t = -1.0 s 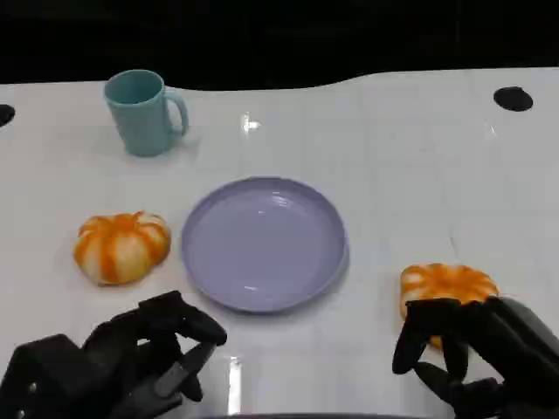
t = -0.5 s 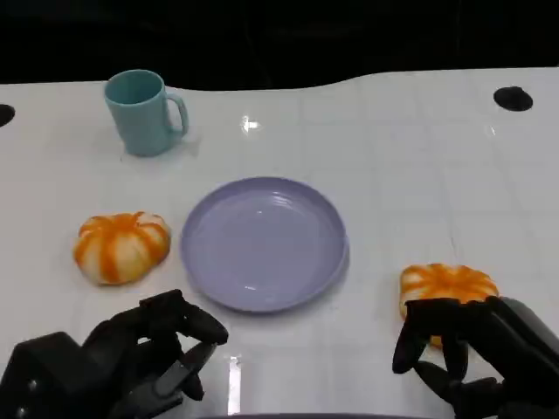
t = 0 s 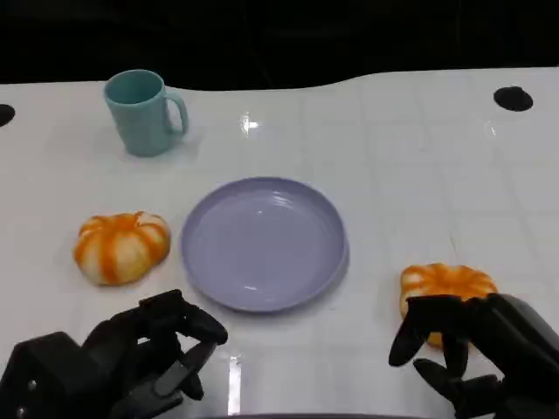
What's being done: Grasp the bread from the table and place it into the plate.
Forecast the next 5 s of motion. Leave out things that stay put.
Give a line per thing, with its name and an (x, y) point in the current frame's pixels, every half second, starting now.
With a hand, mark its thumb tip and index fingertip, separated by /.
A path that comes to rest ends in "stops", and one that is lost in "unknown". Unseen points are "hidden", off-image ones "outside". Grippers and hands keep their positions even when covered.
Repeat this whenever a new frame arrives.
orange striped bread bun: (449, 305) (449, 305) (449, 305) (449, 305) (449, 305) (432, 292) (430, 275) (385, 253) (341, 232) (302, 220) (289, 244)
left robot hand: (212, 344)/(224, 338) (212, 344)/(224, 338) (213, 344)/(224, 338) (213, 344)/(225, 338) (214, 343)/(225, 338) (215, 341)/(226, 336) (216, 340)/(227, 335) (217, 342)/(229, 337) (218, 344)/(230, 339) (220, 346)/(233, 341) (226, 347)/(238, 342)
right robot hand: (417, 362)/(394, 361) (422, 356)/(388, 308) (449, 357)/(406, 261) (452, 356)/(412, 265) (451, 352)/(415, 277) (419, 323)/(396, 256) (413, 312)/(395, 267) (369, 290)/(351, 247) (324, 268)/(306, 227) (288, 252)/(270, 209) (288, 260)/(266, 196)

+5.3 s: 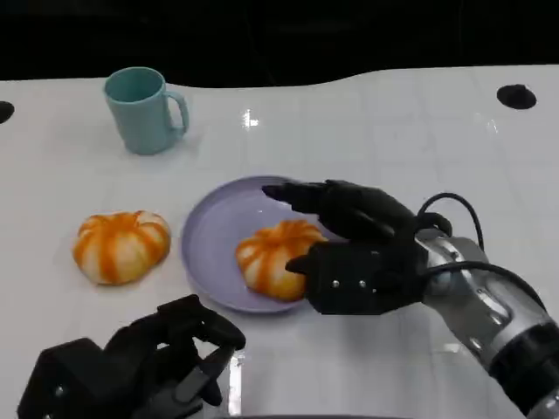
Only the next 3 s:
left robot hand: (230, 348)/(241, 343) (231, 348)/(242, 342) (232, 348)/(243, 342) (232, 347)/(243, 341) (227, 347)/(239, 341) (219, 348)/(231, 343) (214, 351)/(226, 346)
right robot hand: (287, 265)/(264, 189) (322, 289)/(297, 238) (357, 313)/(330, 287) (394, 340)/(370, 336) (423, 364)/(405, 369) (429, 374)/(411, 378) (429, 376)/(412, 381)

